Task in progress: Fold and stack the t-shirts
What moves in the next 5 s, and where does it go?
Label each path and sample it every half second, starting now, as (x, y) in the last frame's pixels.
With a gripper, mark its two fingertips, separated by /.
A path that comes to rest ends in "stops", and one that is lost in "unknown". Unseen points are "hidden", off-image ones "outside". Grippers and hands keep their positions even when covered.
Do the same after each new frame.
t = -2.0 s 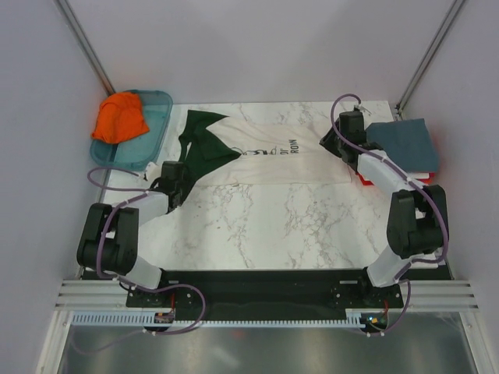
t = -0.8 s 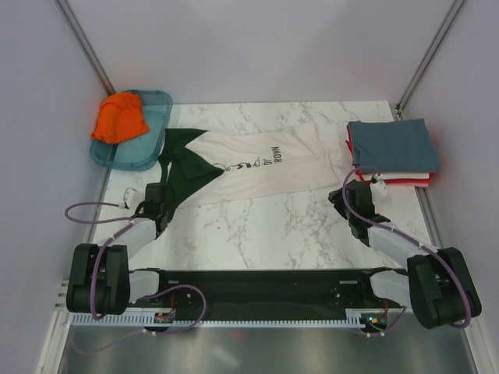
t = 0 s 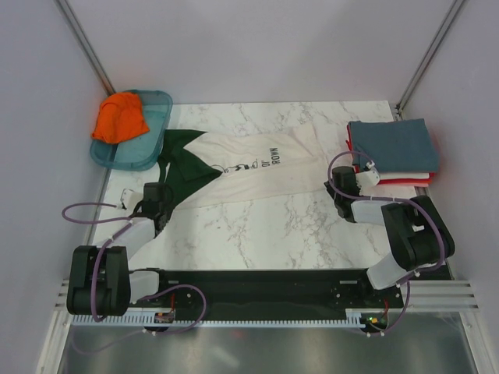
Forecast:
cream t-shirt with green sleeves: (243, 165) (243, 165) (247, 167) (247, 167) (243, 158) (243, 163) (241, 158) (246, 92) (254, 97) (254, 127) (253, 152)
robot's left gripper: (167, 206)/(167, 206) (167, 205)/(167, 205) (167, 195)/(167, 195) (166, 192)/(166, 192) (137, 136)/(137, 136) (92, 118)/(92, 118) (128, 96)/(128, 96) (132, 21)/(132, 21) (155, 67)/(155, 67) (164, 131)/(164, 131) (167, 172)/(167, 172)
robot's right gripper: (330, 180)/(334, 186) (333, 185)/(333, 185) (342, 181)/(342, 181) (343, 177)/(343, 177) (360, 132)/(360, 132) (398, 107)/(398, 107) (376, 91)/(376, 91) (385, 40)/(385, 40) (361, 87)/(361, 87) (351, 134)/(351, 134) (352, 162)/(352, 162)

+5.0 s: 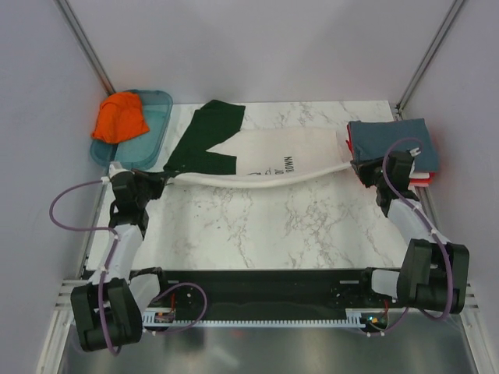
cream t-shirt with green sleeves: (253, 151) (254, 170) (254, 174) stops
robot's left gripper: (167, 172)/(167, 172) (174, 211)/(174, 211) (163, 224)/(171, 202) (162, 190)/(175, 171) (181, 203)/(195, 186) (178, 216)/(191, 198) (176, 217)/(189, 199) (174, 217)/(186, 198) (171, 218)/(183, 200) (170, 217)/(183, 199) (177, 172)/(192, 156)
robot's right gripper: (352, 163)/(352, 163) (354, 198)/(354, 198) (362, 194)/(367, 205) (313, 165)/(319, 168) (255, 162)/(259, 163) (241, 162)/(246, 164) (238, 163)/(243, 164) (237, 163)/(237, 163) (236, 159)/(236, 159) (235, 156)/(240, 158) (252, 138)/(258, 139)

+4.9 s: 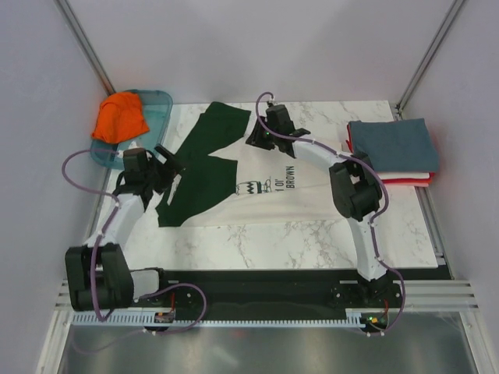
robot's left gripper: (173, 179)/(186, 162) (195, 117)/(209, 105) (198, 120)/(210, 112) (199, 121)/(207, 115) (208, 120)/(212, 117) (194, 114)/(207, 110) (194, 117)/(211, 113) (191, 121)/(206, 115) (196, 129)/(211, 122) (201, 128)/(204, 126) (202, 127)/(202, 127)
robot's right gripper: (248, 142)/(254, 143) (281, 126)/(287, 128) (293, 125)/(298, 127) (304, 126)/(308, 129) (308, 127)/(313, 130) (308, 129)/(313, 132) (309, 129)/(314, 132) (309, 129)/(313, 132) (309, 128)/(313, 132) (310, 131)/(316, 135) (314, 130)/(324, 134)

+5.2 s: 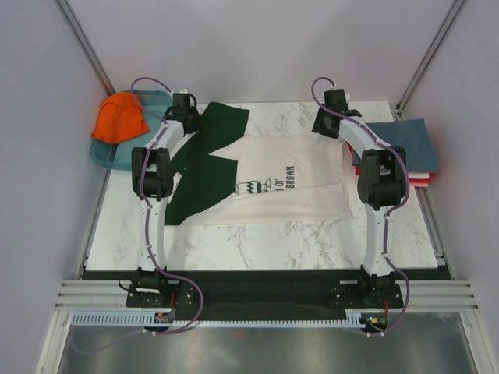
robot's left gripper: (202, 127)/(202, 127) (202, 127)/(202, 127) (201, 127)/(201, 127) (201, 126)/(201, 126) (201, 126)/(201, 126) (201, 121)/(201, 121) (202, 121)/(202, 121) (201, 123)/(201, 123) (200, 120)/(200, 120) (196, 129)/(196, 129) (190, 135)/(190, 135)
robot's right gripper: (317, 131)/(327, 135) (329, 138)/(340, 141) (330, 141)/(337, 143) (331, 137)/(342, 140) (335, 139)/(335, 139) (332, 139)/(340, 141) (336, 142)/(336, 142) (336, 137)/(336, 137) (335, 140)/(335, 140) (338, 149)/(338, 149) (341, 148)/(341, 148)

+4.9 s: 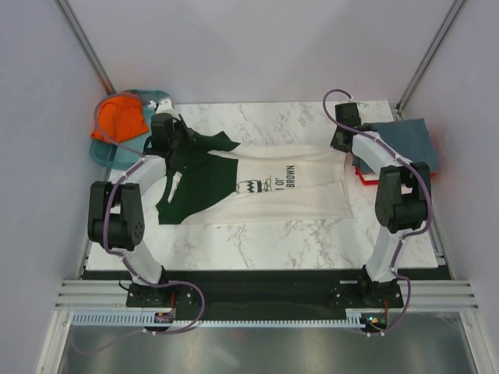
cream t-shirt with green sleeves: (253, 182) (253, 185) (254, 190) stops
robot's left gripper: (192, 131)/(192, 131) (190, 140)/(190, 140) (184, 161)/(184, 161) (182, 177)/(182, 177) (179, 191)/(189, 187) (171, 183)/(190, 170) (172, 169)/(189, 155) (172, 170)/(189, 156) (170, 170)/(187, 156) (170, 170)/(187, 157) (172, 171)/(186, 160)
robot's right gripper: (341, 147)/(341, 147) (343, 153)/(343, 153) (344, 162)/(344, 162) (345, 173)/(345, 173) (338, 167)/(349, 174) (276, 161)/(284, 164) (232, 169)/(239, 171) (226, 177)/(232, 178) (227, 187)/(228, 188) (224, 185)/(231, 187) (219, 173)/(226, 175)

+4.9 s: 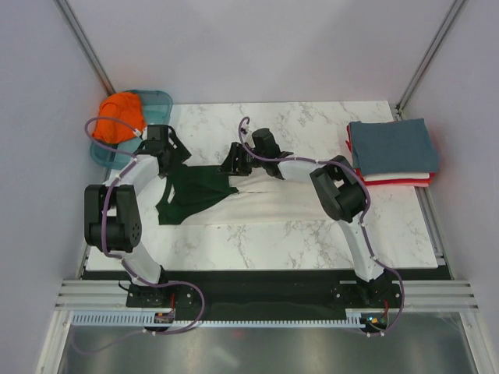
robot's left gripper: (171, 170)/(187, 157) (173, 170)/(185, 162) (175, 171)/(183, 165) (180, 169)/(181, 169) (176, 165)/(178, 163) (173, 172)/(181, 166) (179, 170)/(185, 165) (182, 166)/(182, 166) (183, 178)/(183, 178) (185, 193)/(185, 193) (187, 202)/(187, 202)
robot's right gripper: (218, 173)/(225, 174) (221, 170)/(228, 171) (222, 167)/(228, 169) (224, 171)/(224, 171) (222, 171)/(222, 171) (226, 169)/(226, 169) (226, 169)/(226, 169) (226, 169)/(226, 169) (233, 186)/(233, 186) (234, 199)/(234, 199) (238, 209)/(238, 209)

